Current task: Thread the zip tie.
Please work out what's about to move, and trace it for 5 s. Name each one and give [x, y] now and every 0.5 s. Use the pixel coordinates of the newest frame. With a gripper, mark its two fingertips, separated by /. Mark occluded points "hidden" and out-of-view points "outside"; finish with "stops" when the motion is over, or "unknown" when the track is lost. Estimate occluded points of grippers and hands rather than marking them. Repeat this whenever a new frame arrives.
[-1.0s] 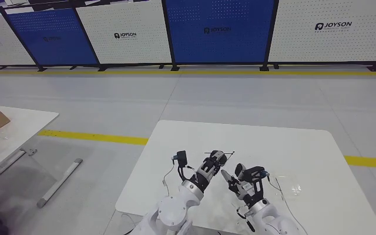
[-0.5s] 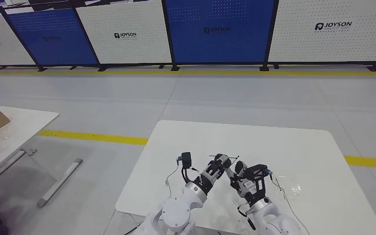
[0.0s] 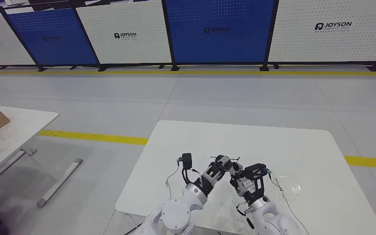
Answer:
black zip tie: [228, 159] [227, 159] [227, 158] [227, 158] [227, 159] [225, 156] [224, 156] [225, 157] [226, 157] [225, 156] [221, 155]
robot's right gripper: [229, 164]/[229, 164] [229, 165]/[229, 165] [227, 168]/[228, 168] [222, 167]/[236, 162] [229, 163]/[229, 162] [227, 164]/[227, 164] [222, 168]/[234, 163] [219, 169]/[235, 164] [226, 163]/[231, 161] stops

